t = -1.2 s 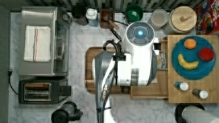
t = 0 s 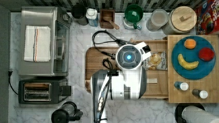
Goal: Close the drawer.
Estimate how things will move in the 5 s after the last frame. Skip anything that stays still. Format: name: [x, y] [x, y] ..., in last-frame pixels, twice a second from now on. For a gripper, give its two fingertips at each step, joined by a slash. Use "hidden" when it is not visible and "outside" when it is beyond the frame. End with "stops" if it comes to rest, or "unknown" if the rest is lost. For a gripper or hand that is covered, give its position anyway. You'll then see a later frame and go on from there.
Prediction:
light wooden drawer: [153, 69] [153, 69] [153, 69] [153, 69] [153, 69] [154, 69] [156, 69] [166, 69] [173, 69] [179, 69] [183, 69]
gripper: [135, 63]/[120, 58] [125, 62]/[112, 61] [116, 58]/[113, 58] [114, 65]/[112, 65] [118, 66]/[116, 66] [120, 62]/[117, 62] [124, 62]/[122, 63] [136, 63]/[133, 63] [154, 62]/[152, 63] [157, 62]/[155, 62] [157, 62]/[155, 62]

